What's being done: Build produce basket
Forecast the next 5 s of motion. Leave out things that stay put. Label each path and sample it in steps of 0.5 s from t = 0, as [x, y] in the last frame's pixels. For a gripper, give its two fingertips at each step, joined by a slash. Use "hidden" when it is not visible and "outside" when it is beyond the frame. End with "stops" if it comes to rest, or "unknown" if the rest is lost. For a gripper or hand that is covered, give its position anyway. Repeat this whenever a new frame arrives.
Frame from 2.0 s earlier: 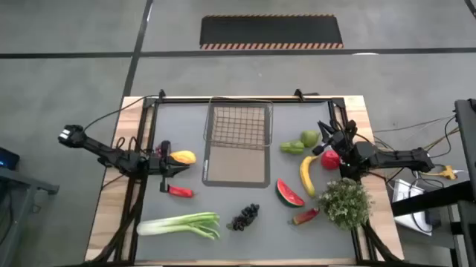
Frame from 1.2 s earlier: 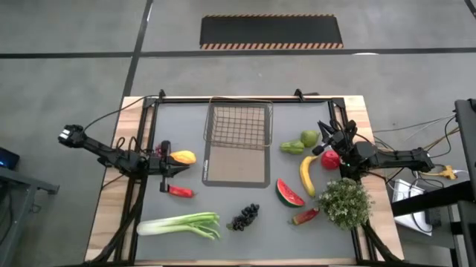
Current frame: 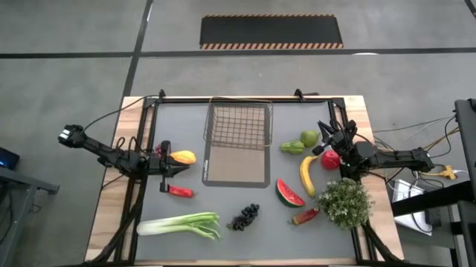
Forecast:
red chili pepper: [181, 191] [181, 191] [181, 191] [181, 191] [181, 191] [181, 191] [181, 191] [180, 192] [177, 194] [192, 181] [213, 142]
robot's left gripper: [191, 168]/[191, 168] [191, 168]/[191, 168] [188, 164]/[188, 164] [179, 155]/[179, 155] [184, 151]/[184, 151] [206, 162]/[206, 162] [193, 192]/[193, 193] [183, 191]/[184, 198] [182, 188]/[182, 198] [191, 189]/[191, 192] [221, 124]/[224, 128]
robot's right gripper: [316, 124]/[316, 124] [316, 124]/[316, 124] [310, 129]/[310, 129] [309, 130]/[309, 130] [312, 131]/[312, 131] [311, 138]/[311, 138] [300, 135]/[300, 135] [299, 136]/[299, 136] [298, 137]/[298, 137] [296, 139]/[296, 139] [295, 140]/[295, 140]

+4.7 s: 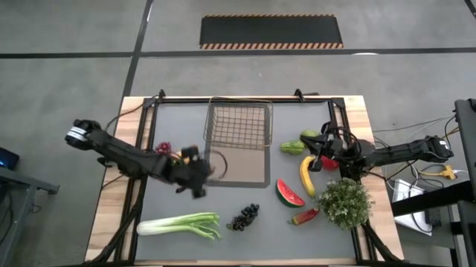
red chili pepper: [202, 172] [221, 121] [236, 111] [247, 110] [245, 111] [244, 110] [243, 110] [242, 112] [242, 122] [241, 133] [240, 138]
robot's left gripper: [210, 168]/[210, 172] [224, 109]/[227, 111] [252, 105]/[255, 108] [247, 106]/[251, 109] [244, 107]/[248, 109] [242, 105]/[246, 107] [240, 103]/[246, 106] [239, 103]/[248, 107] [240, 97]/[249, 101] [254, 110]/[261, 117] [264, 148]/[268, 158]

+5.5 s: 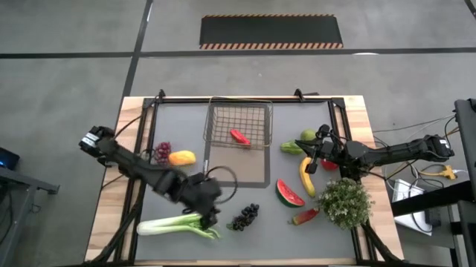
green and white celery: [180, 225] [180, 225] [180, 225] [180, 225] [180, 224] [189, 217] [205, 199] [215, 179] [223, 166] [231, 152] [231, 147]
robot's left gripper: [216, 199]/[219, 210] [193, 225]/[198, 235] [180, 225]/[184, 242] [174, 218]/[178, 235] [174, 216]/[178, 231] [181, 219]/[182, 221] [200, 199]/[200, 200] [207, 176]/[208, 177] [221, 157]/[222, 158] [220, 153]/[220, 154] [220, 147]/[220, 148]
robot's right gripper: [293, 143]/[293, 143] [292, 144]/[292, 144] [292, 146]/[292, 146] [292, 146]/[292, 146] [292, 146]/[292, 146] [292, 146]/[292, 146] [292, 144]/[292, 144] [289, 143]/[289, 142] [262, 143]/[264, 134] [256, 144]/[258, 133] [250, 149]/[252, 137]

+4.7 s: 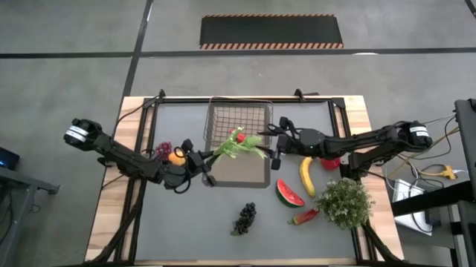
green and white celery: [231, 150] [230, 146] [231, 145] [228, 145] [226, 144] [233, 124] [241, 100] [239, 102] [237, 105] [225, 107] [225, 109]
robot's left gripper: [220, 150]/[220, 151] [220, 146]/[220, 147] [221, 147]/[222, 147] [221, 147]/[222, 147] [220, 145]/[223, 150] [214, 137]/[221, 148] [209, 133]/[216, 144] stops
robot's right gripper: [255, 145]/[257, 134] [247, 150]/[249, 137] [229, 155]/[230, 140] [217, 147]/[217, 141] [219, 145]/[219, 145] [227, 128]/[227, 127] [242, 92]/[242, 91] [237, 102]/[237, 102] [234, 104]/[237, 100] [231, 102]/[237, 94] [242, 109]/[246, 100]

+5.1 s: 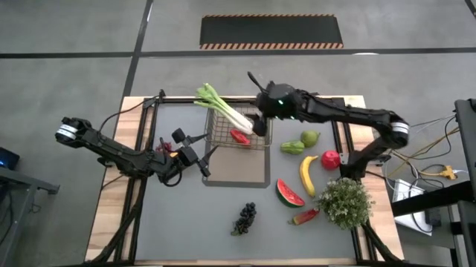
yellow mango: [182, 158] [182, 158] [182, 158] hidden hidden hidden hidden hidden hidden hidden [219, 162]
robot's left gripper: [210, 134]/[217, 144] [211, 135]/[218, 145] [217, 142]/[224, 152] [225, 153]/[229, 163] [220, 160]/[225, 169] [186, 157]/[192, 167] [178, 147]/[182, 161] [179, 149]/[183, 162] [178, 151]/[181, 163] [188, 152]/[192, 161] [226, 164]/[229, 174]
robot's right gripper: [246, 115]/[250, 105] [264, 147]/[265, 135] [268, 151]/[268, 140] [269, 153]/[270, 142] [272, 156]/[273, 144] stops

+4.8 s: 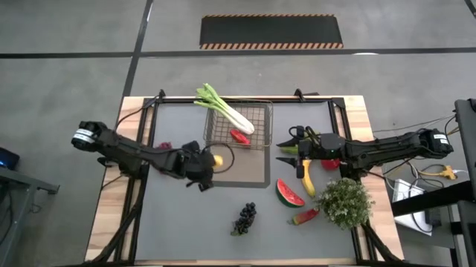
yellow mango: [212, 161] [230, 163] [241, 164] [239, 162] [237, 157] [235, 150] [234, 149] [238, 143] [251, 122] [258, 111] [254, 118]
robot's left gripper: [208, 159]/[212, 168] [237, 162]/[240, 173] [239, 159]/[242, 170] [237, 156]/[241, 168] [233, 150]/[238, 160] [232, 144]/[238, 154] [232, 143]/[238, 153] stops
robot's right gripper: [276, 157]/[276, 146] [276, 160]/[275, 148] [264, 157]/[264, 145] [259, 152]/[260, 141] [252, 152]/[253, 134] [237, 158]/[237, 140] [232, 153]/[233, 142] [233, 149]/[235, 138] [245, 118]/[250, 109] [255, 107]/[262, 102] [254, 109]/[264, 101]

